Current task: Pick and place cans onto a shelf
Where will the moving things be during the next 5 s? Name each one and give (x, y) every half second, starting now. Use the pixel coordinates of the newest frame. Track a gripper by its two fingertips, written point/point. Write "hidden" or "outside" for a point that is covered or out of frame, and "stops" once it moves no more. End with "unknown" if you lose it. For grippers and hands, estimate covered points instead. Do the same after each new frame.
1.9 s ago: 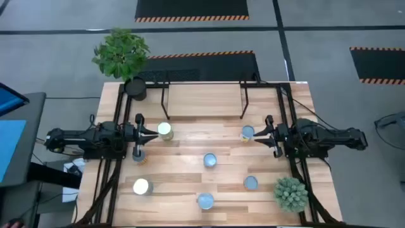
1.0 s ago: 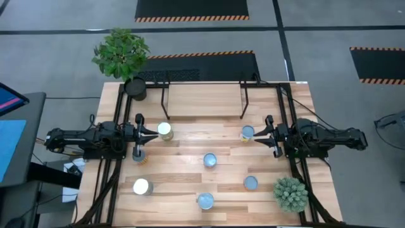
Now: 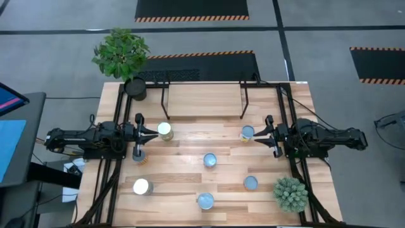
robot's left gripper: (158, 134)/(158, 136) (158, 133)/(158, 135) (158, 133)/(158, 134) (157, 124)/(157, 125) stops
robot's right gripper: (254, 141)/(253, 135) (254, 141)/(253, 135) (255, 140)/(253, 135) (256, 135)/(255, 131) (260, 127)/(258, 124) (276, 114)/(273, 111) (248, 123)/(249, 120) (246, 140)/(245, 135) (246, 141)/(247, 133) (246, 140)/(247, 133) (244, 140)/(244, 140)

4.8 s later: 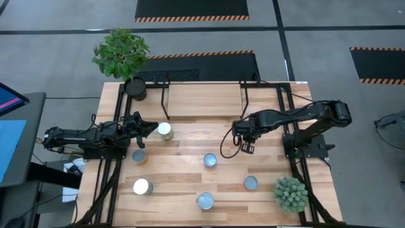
can with colorful fruit label: hidden (221, 124) (209, 105) (199, 92) (198, 94) stops
robot's right gripper: (245, 139)/(246, 138) (230, 131)/(230, 130) (205, 98)/(205, 97) (201, 90)/(201, 90) (200, 93)/(200, 93) (198, 94)/(198, 92) (197, 96)/(197, 95) (198, 97)/(198, 95) (199, 96)/(199, 91) (223, 115)/(224, 109) (251, 122)/(253, 117)

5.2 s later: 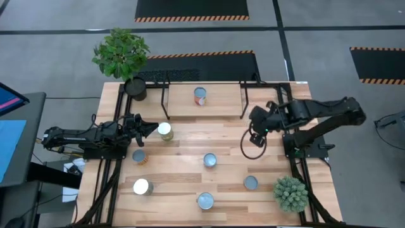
can with green label: (165, 131) (165, 131) (165, 131) (165, 131) (165, 131) (166, 131) (167, 131) (170, 131) (178, 130) (182, 117) (182, 103)
robot's left gripper: (159, 124)/(159, 125) (159, 124)/(159, 125) (157, 124)/(157, 125) (160, 121)/(161, 122) (168, 132)/(168, 134) (168, 135)/(168, 137) (165, 132)/(166, 139) (167, 134)/(167, 135) (176, 132)/(176, 132) (180, 115)/(180, 115) (183, 101)/(183, 101)
robot's right gripper: (250, 128)/(253, 123) (233, 138)/(234, 134) (230, 136)/(232, 133) (230, 136)/(232, 132) (233, 137)/(235, 134) (233, 138)/(235, 135) (234, 138)/(236, 135) (236, 139)/(237, 135) stops

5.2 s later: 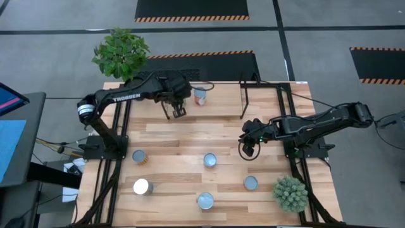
can with colorful fruit label: (200, 96) (200, 96) (200, 96) (200, 96) hidden hidden hidden hidden (197, 87) stops
robot's left gripper: (180, 98)/(180, 98) (180, 93)/(180, 93) (181, 93)/(181, 93) (184, 88)/(185, 92) (207, 107)/(207, 111) (203, 102)/(203, 106) (197, 92)/(198, 95) (193, 106)/(194, 110) (166, 142)/(166, 146) (146, 180)/(147, 184) (139, 181)/(140, 186)

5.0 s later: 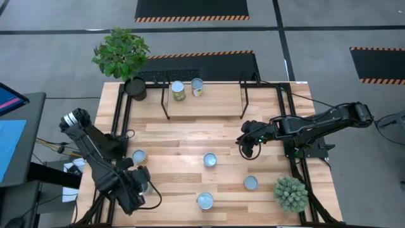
can with teal and red label: (143, 187) (143, 187) (143, 187) (144, 187) (154, 181) (173, 159) (185, 119) (184, 110) (182, 108) (179, 106) (177, 104)
robot's left gripper: (139, 181)/(140, 186) (139, 178)/(140, 182) (139, 179)/(140, 183) (140, 182)/(141, 185) (148, 179)/(148, 179) (169, 152)/(169, 152) (181, 112)/(181, 112) (180, 102)/(180, 102) (175, 98)/(175, 98) (174, 97)/(174, 97) (173, 93)/(174, 95)
robot's right gripper: (235, 143)/(236, 139) (236, 147)/(237, 144) (236, 148)/(237, 144) (236, 148)/(237, 144) (237, 148)/(238, 144) stops

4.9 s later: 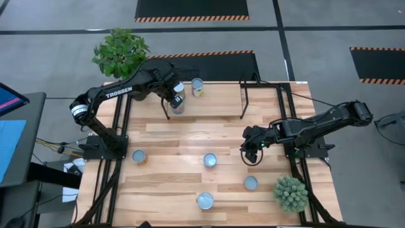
robot's left gripper: (173, 94)/(174, 96) (182, 109)/(183, 110) (179, 114)/(180, 117) (184, 88)/(185, 91) (183, 84)/(184, 86) (178, 82)/(180, 83) (178, 83)/(179, 85) (181, 87)/(183, 88) (193, 118)/(194, 121) (169, 135)/(170, 138) (165, 148)/(167, 151)
robot's right gripper: (239, 150)/(240, 147) (239, 150)/(240, 147) (239, 150)/(240, 146) (239, 150)/(240, 146) (239, 150)/(240, 146) (239, 150)/(240, 146) (239, 151)/(240, 147) (239, 151)/(241, 147) (228, 145)/(229, 141) (211, 88)/(213, 84) (200, 81)/(202, 78)

